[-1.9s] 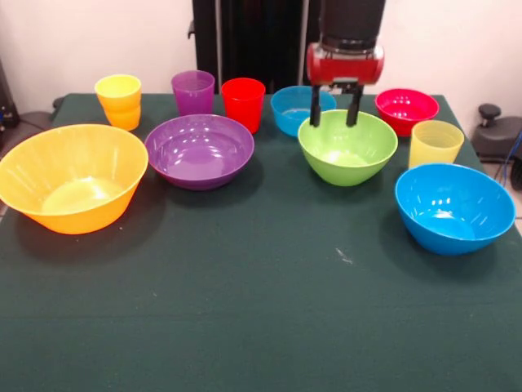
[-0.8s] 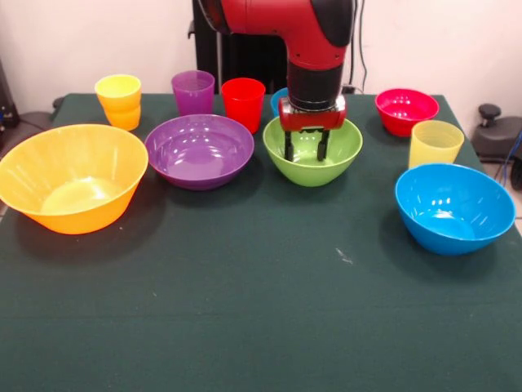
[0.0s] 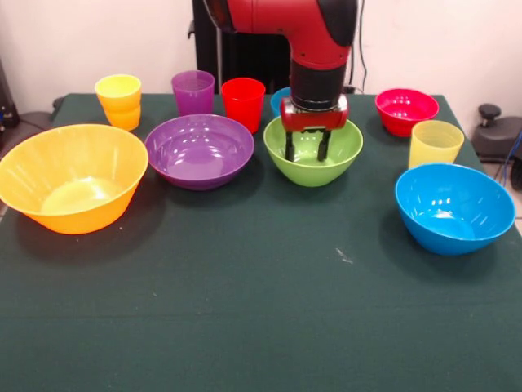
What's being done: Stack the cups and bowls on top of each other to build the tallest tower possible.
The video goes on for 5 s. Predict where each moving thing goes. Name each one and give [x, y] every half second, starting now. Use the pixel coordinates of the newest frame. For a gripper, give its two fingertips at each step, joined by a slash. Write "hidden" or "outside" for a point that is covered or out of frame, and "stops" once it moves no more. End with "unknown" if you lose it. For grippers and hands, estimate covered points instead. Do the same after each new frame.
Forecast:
green bowl: [313, 149] [315, 149] [319, 153] [320, 164] [317, 176] [311, 185] stops
gripper: [320, 160]/[297, 161] [323, 161]/[300, 162] [327, 165]/[303, 166] [328, 173]/[305, 175] [331, 203]/[305, 205] [328, 208]/[299, 210] [310, 188]/[277, 190] [317, 177]/[282, 178] [339, 176]/[304, 178] [373, 160]/[341, 164] [374, 159]/[345, 163]

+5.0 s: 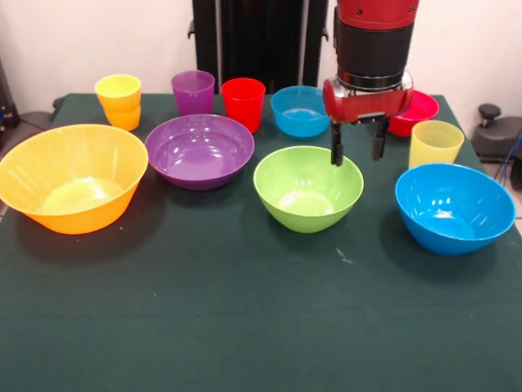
green bowl: [308, 189] [308, 187] [315, 179] [298, 158] [297, 164] [291, 190] [288, 201] [288, 201] [288, 201] [288, 201] [277, 206]
gripper: [374, 159]/[345, 163] [358, 170]/[332, 174] [331, 175]/[306, 179] [328, 176]/[304, 180] [328, 176]/[304, 180] [322, 167]/[296, 171] [319, 135]/[290, 138] [331, 124]/[299, 127] [342, 149]/[309, 153] [349, 201]/[318, 206] [337, 228]/[308, 232]

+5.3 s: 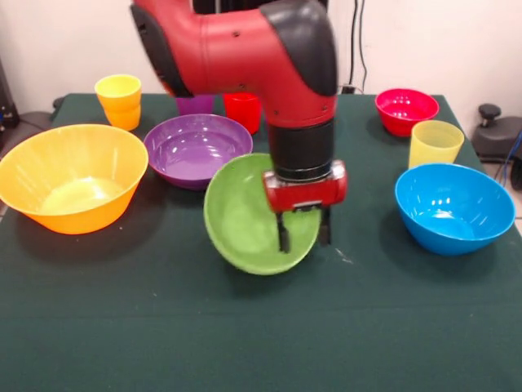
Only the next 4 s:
green bowl: [262, 214] [246, 224] [245, 223] [219, 220] [220, 218] [229, 224] [237, 232] stops
gripper: [314, 247]/[285, 251] [296, 253]/[267, 257] [296, 252]/[267, 256] [291, 241]/[261, 245] [290, 246]/[260, 250] [300, 253]/[268, 259] [313, 248]/[281, 255] [355, 216]/[320, 225] [428, 190]/[393, 201]

